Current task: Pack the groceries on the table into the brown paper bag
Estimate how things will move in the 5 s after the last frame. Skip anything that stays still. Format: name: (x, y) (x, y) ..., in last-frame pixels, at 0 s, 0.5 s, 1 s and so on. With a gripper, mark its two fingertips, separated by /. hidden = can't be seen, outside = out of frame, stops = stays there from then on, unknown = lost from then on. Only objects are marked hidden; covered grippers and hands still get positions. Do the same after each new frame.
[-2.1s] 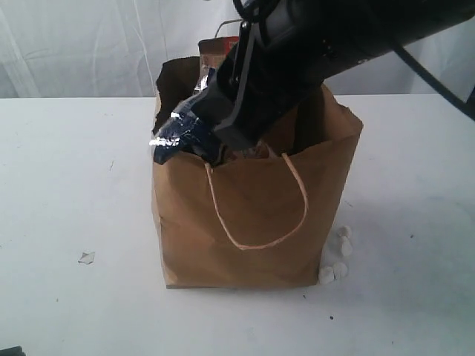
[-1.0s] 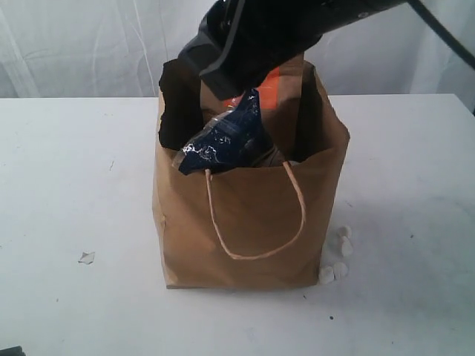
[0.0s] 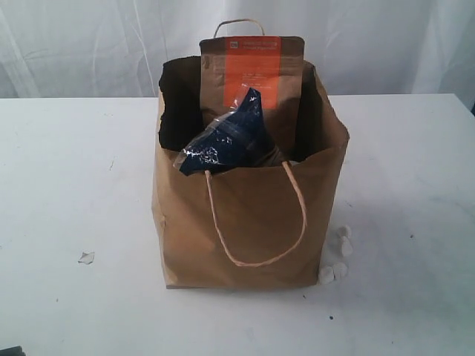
dark blue plastic packet: (229, 139) (229, 139) (230, 139) (232, 140) (234, 140) (240, 139) (243, 138) stops
small white garlic clove: (344, 232) (344, 232) (344, 232) (344, 232) (344, 232) (344, 232) hidden (348, 227) (370, 214) (389, 130) (398, 67)
robot's right gripper: outside (446, 197)/outside (389, 205)/(434, 212) (354, 219)/(392, 221) (345, 219)/(375, 220) (334, 217)/(362, 216) (336, 228)/(359, 228) (345, 221)/(350, 221) (370, 206)/(374, 206) (419, 130)/(425, 130) (380, 42)/(385, 40)

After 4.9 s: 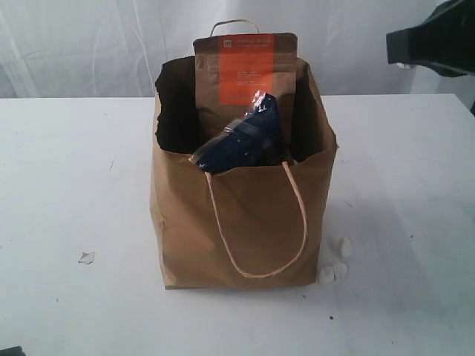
small white garlic clove: (405, 63) (371, 81) (337, 99) (304, 116) hidden hidden hidden hidden hidden hidden hidden
robot's right gripper: (398, 45)/(404, 44) (310, 66)/(315, 63) (289, 93)/(293, 90) (288, 109)/(298, 101) (279, 65)/(312, 43) (417, 26)/(460, 11) (445, 144)/outside (403, 202)/(438, 198) (368, 227)/(399, 224) (347, 245)/(375, 239) (335, 241)/(362, 234)

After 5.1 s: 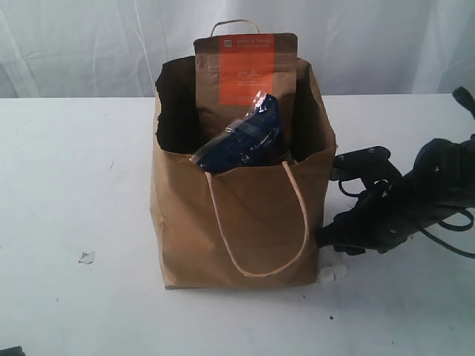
small white garlic clove: hidden hidden hidden (408, 120) (342, 73) (290, 90) hidden hidden hidden hidden hidden
robot's right gripper: (334, 244)/(361, 237) (345, 249)/(350, 248) (350, 215)/(352, 215) (402, 148)/(404, 148) (364, 60)/(366, 59) (297, 105)/(299, 104) (279, 112)/(315, 89) outside (445, 233)/outside (376, 281)/(387, 238) (361, 310)/(355, 268)

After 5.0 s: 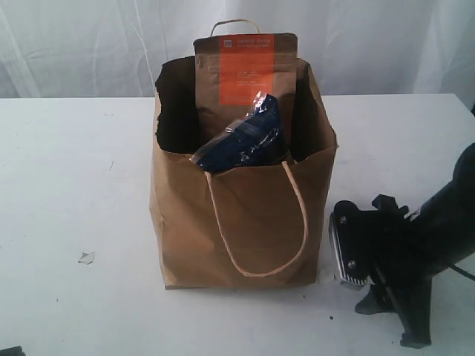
small white garlic clove: hidden hidden hidden hidden (369, 256) (380, 180) (363, 33) hidden hidden hidden hidden
robot's right gripper: (361, 310)/(355, 268) (350, 295)/(347, 258) (343, 288)/(342, 272) (348, 292)/(349, 286) (370, 280)/(373, 274) (377, 189)/(383, 186) (358, 46)/(364, 43) (272, 72)/(276, 69) (228, 96)/(232, 92) (209, 107)/(243, 74) (253, 42)/(298, 3)

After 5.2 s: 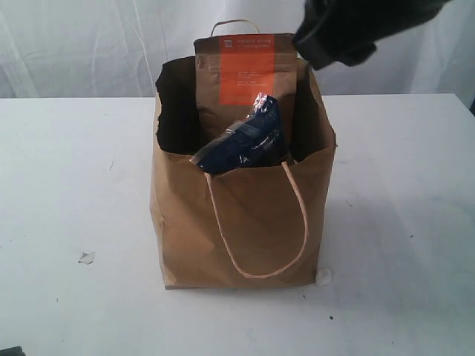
small white garlic clove: (324, 277) (324, 277) (324, 277) (324, 277) (324, 277) hidden hidden hidden hidden (349, 206) (341, 129)
robot's right gripper: (304, 45)/(353, 2) (424, 77)/outside (443, 237)/outside (379, 297)/(427, 268) (335, 286)/(357, 243) (334, 299)/(349, 257) (327, 287)/(341, 250) (330, 280)/(332, 276) (345, 275)/(346, 273) (357, 224)/(359, 223) (357, 85)/(359, 84)

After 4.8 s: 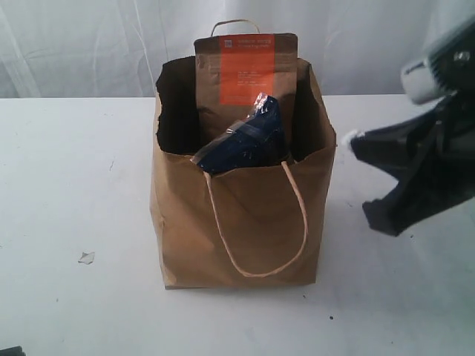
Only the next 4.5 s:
small white garlic clove: (353, 140) (324, 113) (301, 92) hidden hidden hidden hidden hidden hidden hidden
robot's right gripper: (358, 143)/(361, 141) (309, 84)/(311, 83) (307, 103)/(309, 102) (301, 127)/(303, 126) (286, 131)/(313, 115) (290, 65)/(332, 42) outside outside (451, 134)/(451, 134) outside

